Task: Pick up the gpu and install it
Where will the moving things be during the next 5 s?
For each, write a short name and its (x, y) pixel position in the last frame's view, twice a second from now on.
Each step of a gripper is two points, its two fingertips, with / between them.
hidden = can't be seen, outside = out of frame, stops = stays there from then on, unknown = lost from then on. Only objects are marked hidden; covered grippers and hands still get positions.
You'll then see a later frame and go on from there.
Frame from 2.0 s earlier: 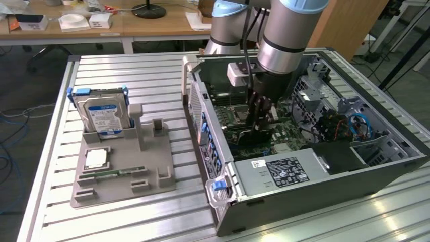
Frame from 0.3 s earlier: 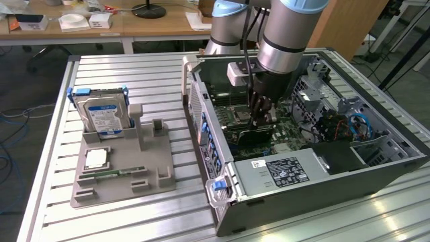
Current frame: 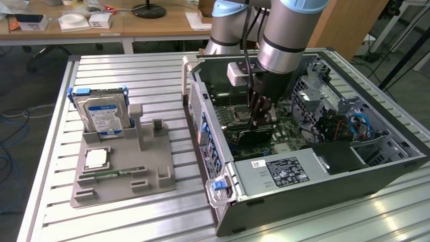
gripper: (252, 129)/(252, 129) (252, 129)/(252, 129) (252, 129)/(252, 129) (251, 131)/(251, 131) (251, 132)/(251, 132) (251, 131)/(251, 131) (251, 129)/(252, 129) (251, 126)/(251, 127) (248, 125)/(248, 125) (245, 125)/(245, 125) (241, 124)/(241, 125)

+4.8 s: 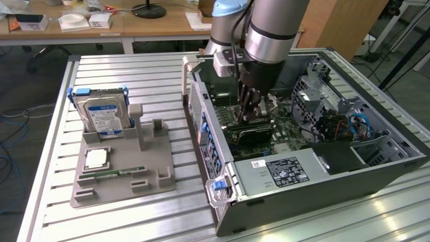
gripper: (243, 124)/(243, 125) (239, 124)/(239, 125) (235, 124)/(235, 124) (231, 124)/(231, 125) (227, 125)/(227, 125) (222, 125)/(223, 125) (220, 125)/(220, 125) stops

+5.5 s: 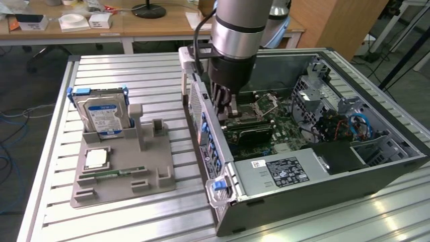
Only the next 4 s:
gripper: (217, 125)/(217, 125) (218, 126)/(218, 127) (218, 127)/(218, 127) (218, 128)/(218, 128) (218, 128)/(218, 129) (218, 128)/(218, 129) (218, 125)/(218, 125) (221, 124)/(221, 124) (228, 122)/(228, 123)

